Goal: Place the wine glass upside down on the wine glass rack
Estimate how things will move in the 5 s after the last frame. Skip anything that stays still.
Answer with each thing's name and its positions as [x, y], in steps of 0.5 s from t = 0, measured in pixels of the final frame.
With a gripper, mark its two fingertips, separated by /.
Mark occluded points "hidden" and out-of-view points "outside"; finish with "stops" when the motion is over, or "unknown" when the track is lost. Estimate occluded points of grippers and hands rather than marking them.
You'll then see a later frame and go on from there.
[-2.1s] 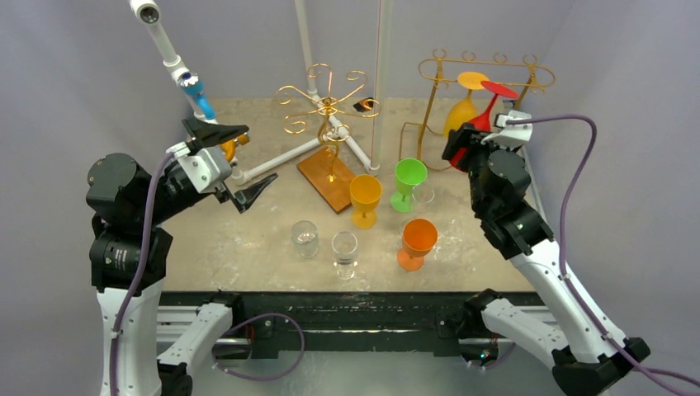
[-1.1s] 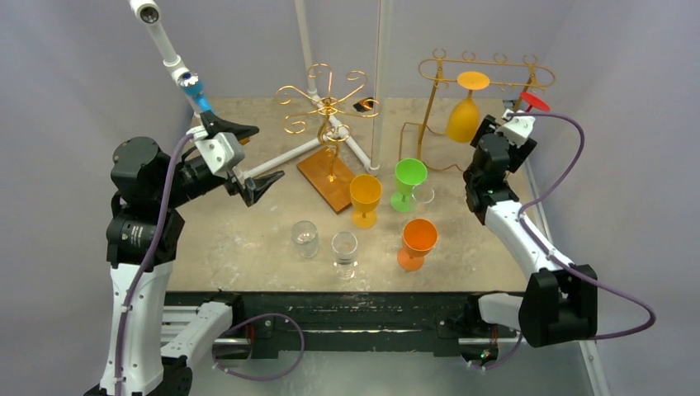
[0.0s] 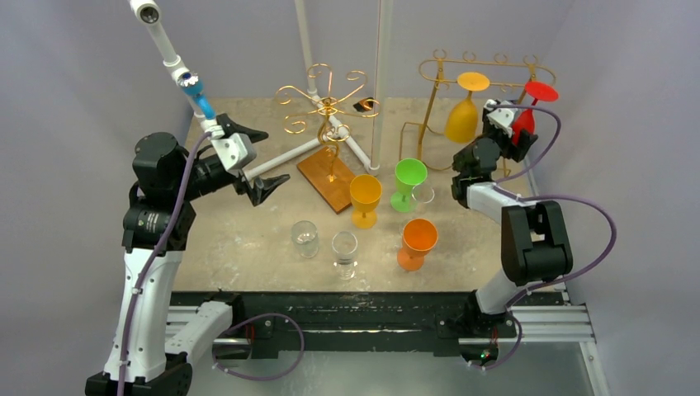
red wine glass: [526, 119] [519, 120] [507, 119] [500, 116] [497, 111] [498, 112] [501, 115] [505, 117] [502, 116] [498, 114] [495, 113]
robot's left gripper: [267, 134]/[289, 174] [267, 136]/[289, 176] [270, 136]/[290, 175] [271, 136]/[291, 175] [271, 139]/[291, 178] [271, 141]/[290, 180] [271, 141]/[290, 180] [272, 142]/[291, 182] [272, 144]/[291, 184] stops
robot's right gripper: [514, 118]/[537, 134] [509, 121]/[532, 135] [494, 119]/[518, 132] [491, 116]/[515, 128] [485, 109]/[510, 119] [487, 110]/[512, 121] [486, 116]/[511, 127] [485, 124]/[515, 138] [479, 140]/[511, 154] [467, 167]/[492, 182] [478, 187]/[479, 188]

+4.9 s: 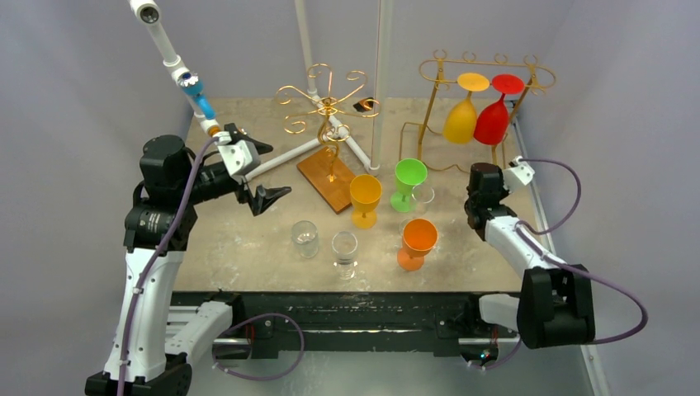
robot's right gripper: [482, 182]/[487, 189] [459, 192]/[459, 192] [450, 188]/[450, 189] [440, 181]/[440, 181] [441, 178]/[441, 178] [444, 164]/[444, 165] [442, 173]/[442, 174] [440, 169]/[441, 170] [439, 164]/[439, 164] [439, 162]/[439, 162] [442, 167]/[450, 180]

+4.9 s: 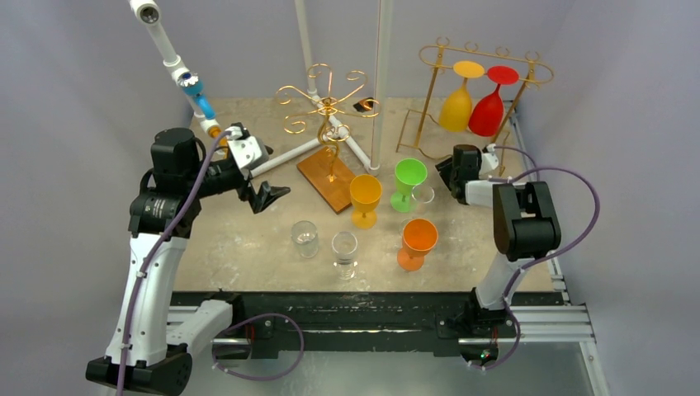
robot's left gripper: [272, 151]/[290, 188] [271, 152]/[290, 186] [264, 148]/[287, 176] [261, 148]/[279, 166] [267, 160]/[281, 175] [264, 155]/[279, 171] [264, 133]/[284, 153] [268, 125]/[289, 147] [268, 124]/[290, 147] [270, 126]/[292, 151] [270, 128]/[292, 158]
robot's right gripper: [441, 165]/[447, 175] [437, 177]/[449, 194] [452, 171]/[474, 190] [411, 117]/[438, 128] [354, 131]/[383, 134] [332, 126]/[353, 128] [331, 127]/[348, 131] [328, 133]/[337, 136] [332, 143]/[337, 146] [330, 150]/[334, 153] [334, 144]/[338, 148]

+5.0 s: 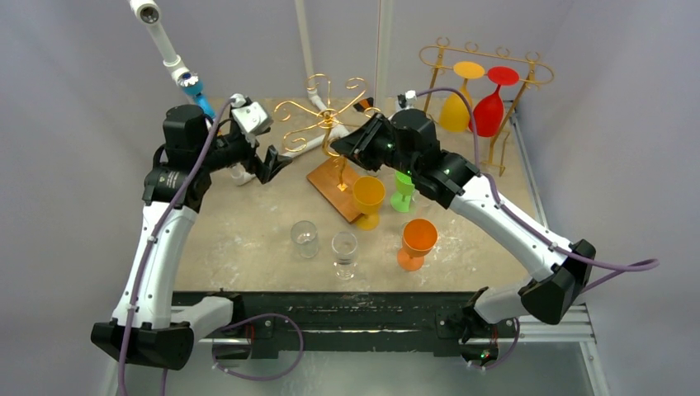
gold tree rack with wooden base: [335, 152] [336, 152] [336, 152] [338, 152] [338, 155] [336, 159] [334, 162] [334, 165] [337, 167] [337, 168] [334, 173]
robot's left gripper: [270, 128]/[292, 158] [272, 127]/[287, 162] [297, 136]/[300, 151] [306, 143]/[307, 144] [310, 154]/[311, 155] [311, 153]/[311, 154] [308, 164]/[308, 165] [298, 137]/[300, 142] [307, 145]/[309, 175] [310, 147]/[310, 149] [301, 157]/[301, 159]
robot's right gripper: [334, 144]/[338, 148] [336, 141]/[339, 145] [337, 139]/[340, 143] [340, 138]/[343, 141] [345, 146]/[348, 150] [346, 148]/[348, 151] [345, 153]/[347, 156] [348, 152]/[350, 155] [351, 155]/[353, 158] [349, 152]/[353, 157] [342, 158]/[352, 169]

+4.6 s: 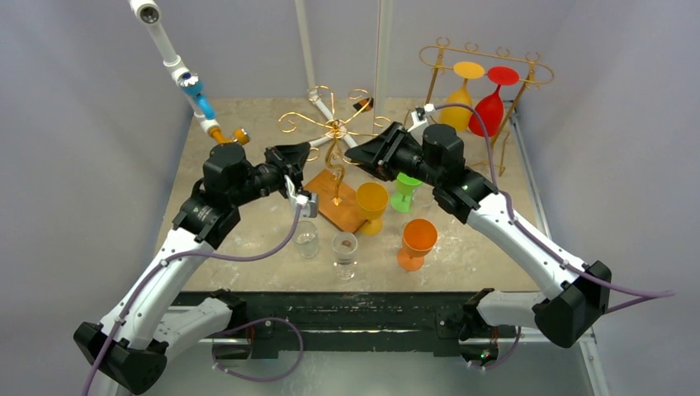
gold tree rack with wooden base: [337, 168] [333, 175] [329, 181] [326, 186] stops
robot's left gripper: [309, 147]/[310, 150] [301, 158]/[301, 160] [296, 170]/[296, 181] [296, 177]/[297, 183] [297, 182]/[297, 183] [281, 158]/[291, 196] [250, 156]/[277, 197] [250, 161]/[277, 202] [250, 164]/[276, 205] [251, 165]/[277, 206] [257, 175]/[281, 216]
robot's right gripper: [348, 152]/[354, 160] [343, 158]/[353, 169] [358, 156]/[374, 167] [348, 170]/[369, 176] [345, 173]/[365, 175] [369, 179]/[392, 177] [368, 238]/[389, 237] [351, 247]/[374, 247] [350, 245]/[369, 247] [369, 251]/[378, 251] [373, 253]/[377, 253]

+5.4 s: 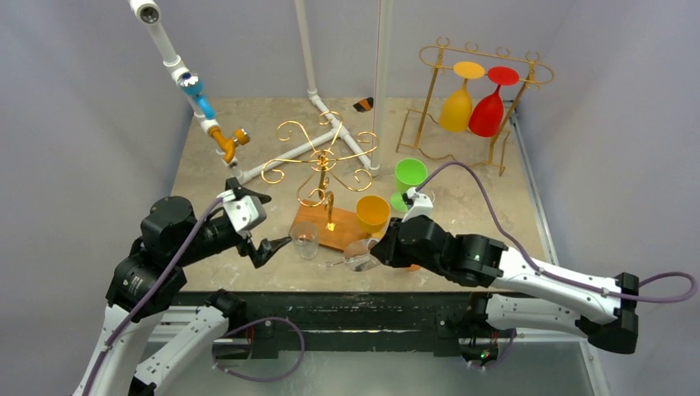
clear wine glass: [354, 257] [350, 244] [342, 240] [335, 239] [330, 242] [326, 246] [318, 248] [297, 248] [282, 243] [276, 238] [277, 244]
robot's left gripper: [271, 198]/[291, 236] [290, 221]/[302, 256] [297, 235]/[305, 260] [296, 231]/[309, 260] [303, 240]/[306, 245] [293, 223]/[295, 226] [283, 217]/[284, 221] [267, 213]/[268, 217] [250, 194]/[251, 198] [247, 193]/[248, 197] [251, 202]/[252, 206]
robot's right gripper: [373, 249]/[377, 249] [375, 235]/[378, 234] [364, 229]/[368, 227] [361, 227]/[364, 225] [359, 222]/[363, 220] [341, 253]/[359, 233] [356, 259]/[375, 233] [327, 256]/[347, 230] [294, 271]/[307, 246] [279, 276]/[295, 247] [284, 280]/[300, 249]

